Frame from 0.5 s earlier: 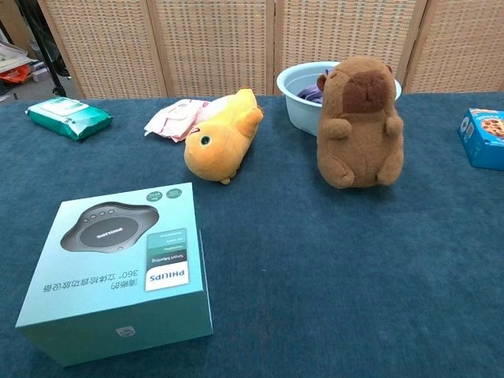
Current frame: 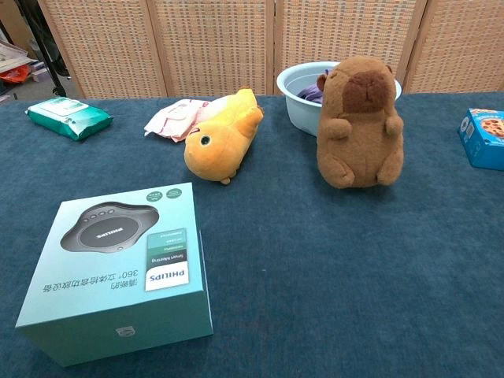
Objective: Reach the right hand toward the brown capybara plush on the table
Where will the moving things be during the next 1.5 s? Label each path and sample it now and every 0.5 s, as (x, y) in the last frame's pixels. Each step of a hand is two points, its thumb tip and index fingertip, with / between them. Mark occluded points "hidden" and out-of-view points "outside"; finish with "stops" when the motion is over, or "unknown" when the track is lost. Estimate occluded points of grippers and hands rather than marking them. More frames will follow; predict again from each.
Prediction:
right five-fingered robot hand: outside outside (476, 43)/(402, 31) (404, 79)/(352, 68)

